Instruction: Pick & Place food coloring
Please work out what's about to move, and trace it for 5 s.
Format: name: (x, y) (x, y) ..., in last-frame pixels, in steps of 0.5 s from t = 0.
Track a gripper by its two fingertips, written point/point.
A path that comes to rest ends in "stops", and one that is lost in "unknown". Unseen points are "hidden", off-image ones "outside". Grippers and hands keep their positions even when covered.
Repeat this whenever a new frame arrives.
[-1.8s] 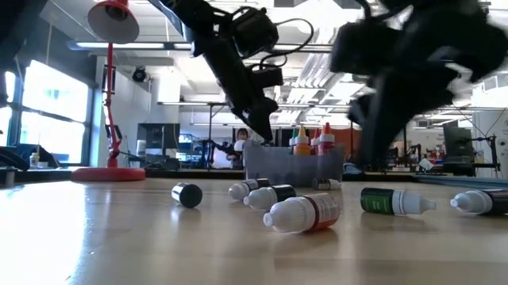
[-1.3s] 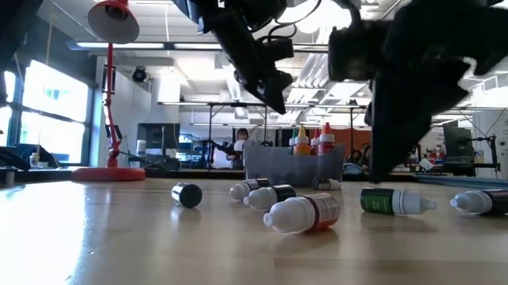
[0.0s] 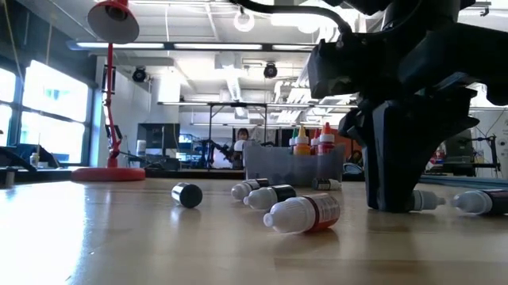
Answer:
green-label dropper bottle: (407, 200) (405, 199) (348, 164) (269, 119) hidden hidden hidden hidden hidden hidden hidden
dark purple dropper bottle: (487, 202) (487, 202) (487, 202) (487, 202) (487, 202) (487, 202) (487, 202) (458, 189) (384, 156) (310, 123) (279, 125)
robot's left gripper: outside/(240, 7) outside outside outside outside outside (148, 1)/outside (156, 50)/(151, 53) (164, 72)/(164, 76) (170, 71)/(170, 76) (170, 71)/(171, 75)
robot's right gripper: (388, 212)/(373, 208) (401, 215)/(387, 210) (353, 195)/(349, 193) (251, 110)/(252, 109) (264, 141)/(266, 140) (274, 107)/(271, 107) (405, 99)/(381, 104) outside/(459, 181) (503, 225)/(466, 218) (317, 132)/(310, 128) (278, 130)/(277, 128)

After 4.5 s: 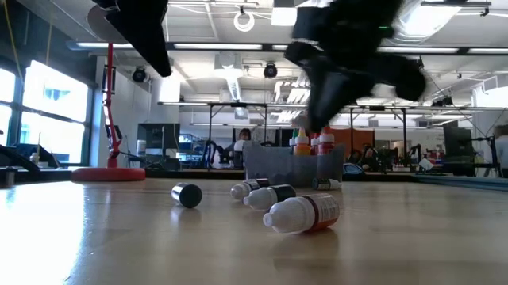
dark purple dropper bottle: (310, 123) (279, 125) (277, 129) hidden hidden hidden hidden hidden hidden hidden hidden
dark blue dropper bottle: (187, 195) (187, 195) (187, 195) (186, 195) (185, 194) (184, 193) (135, 190) (101, 190) stops
robot's left gripper: (170, 71)/(170, 76) (170, 71)/(171, 75) (176, 71)/(178, 72) (184, 81)/(173, 76) (203, 142)/(169, 147) (208, 182)/(181, 186) (195, 200)/(169, 207) (162, 150)/(154, 155) (119, 142)/(120, 149) (83, 94)/(92, 94) (78, 163)/(89, 161)
robot's right gripper: (317, 132)/(310, 128) (278, 130)/(277, 128) (273, 121)/(272, 116) (331, 107)/(325, 104) (373, 95)/(368, 94) (386, 45)/(377, 52) (391, 31)/(381, 40) (390, 29)/(380, 38) (389, 26)/(379, 33) (386, 9)/(376, 17) (380, 13)/(372, 21)

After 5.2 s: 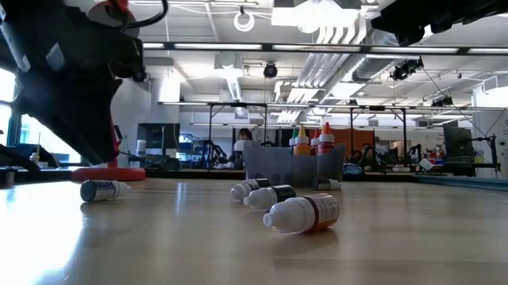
dark blue dropper bottle: (104, 191) (104, 191) (108, 191) (111, 191) (116, 190) (115, 190) (114, 191) (115, 192) (115, 192) (113, 192) (185, 158)
robot's left gripper: (101, 161)/(110, 159) (118, 166)/(127, 163) (121, 166)/(132, 160) (105, 180)/(117, 176) (101, 203)/(110, 202) (83, 184)/(82, 185) (117, 147)/(100, 150) (124, 171)/(102, 177) (128, 193)/(105, 201) (123, 201)/(101, 210) (171, 179)/(165, 185)

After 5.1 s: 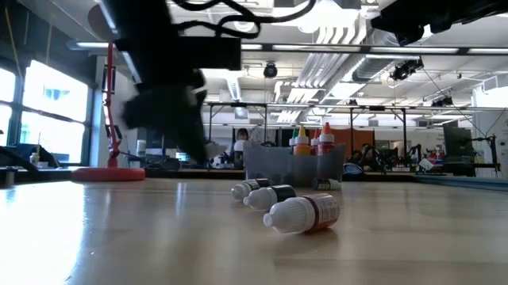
dark blue dropper bottle: (203, 150) (255, 129) (264, 140) hidden hidden hidden hidden hidden hidden hidden hidden
dark green dropper bottle: (326, 184) (326, 184) (326, 184) (326, 184) (326, 184) (326, 184) (328, 184) (329, 184) (321, 172) (301, 147) (281, 124)
robot's left gripper: (200, 157)/(198, 163) (257, 122)/(261, 125) (258, 142)/(262, 143) (267, 121)/(273, 124) (235, 34)/(239, 37) outside stops
robot's right gripper: (380, 13)/(372, 20) (380, 14)/(372, 21) (381, 18)/(373, 25) (379, 32)/(369, 38) (344, 124)/(338, 124) (324, 166)/(321, 163) (322, 182)/(320, 179) (330, 190)/(327, 185) (331, 190)/(329, 188) (291, 135)/(292, 134) (279, 128)/(281, 125)

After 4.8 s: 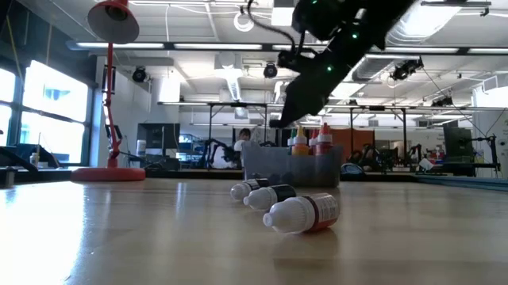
dark dropper bottle with white cap: (256, 186) (256, 186) (256, 186) (256, 186) (257, 186) (258, 176) (260, 151) (267, 131) (269, 136) hidden hidden
robot's left gripper: outside outside outside (153, 33)/(159, 39) (145, 62)/(155, 67) stops
robot's right gripper: (278, 124)/(280, 122) (273, 135)/(275, 130) (281, 114)/(272, 114) (266, 126)/(257, 125) (254, 179)/(247, 173) (260, 196)/(254, 189) (256, 192)/(254, 190) (264, 115)/(265, 112) (270, 137)/(271, 133) (260, 122)/(250, 121) (249, 149)/(229, 146)

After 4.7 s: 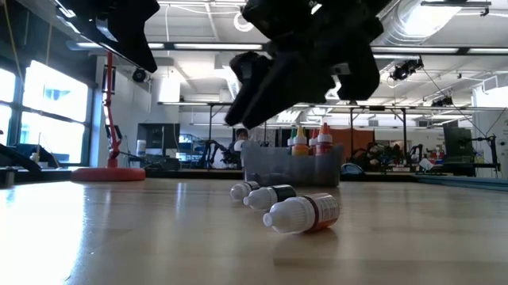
dark dropper bottle with white cap: (245, 191) (242, 190) (241, 182) (250, 139) (260, 122) (266, 127) hidden hidden hidden hidden hidden
robot's left gripper: (146, 65)/(156, 70) (147, 64)/(158, 69) (147, 64)/(158, 69) (146, 66)/(157, 70) (146, 67)/(157, 71) (146, 67)/(157, 71) (146, 67)/(157, 71) (150, 68)/(161, 71) (174, 87)/(185, 86) (270, 113)/(281, 96) (262, 183)/(274, 180)
robot's right gripper: (247, 122)/(232, 119) (246, 184)/(230, 178) (247, 209)/(237, 205) (236, 158)/(235, 157) (273, 92)/(275, 92) (266, 132)/(267, 131) (258, 119)/(257, 118) (297, 61)/(277, 65) (337, 84)/(315, 86) (376, 119)/(364, 113) (382, 115)/(373, 110)

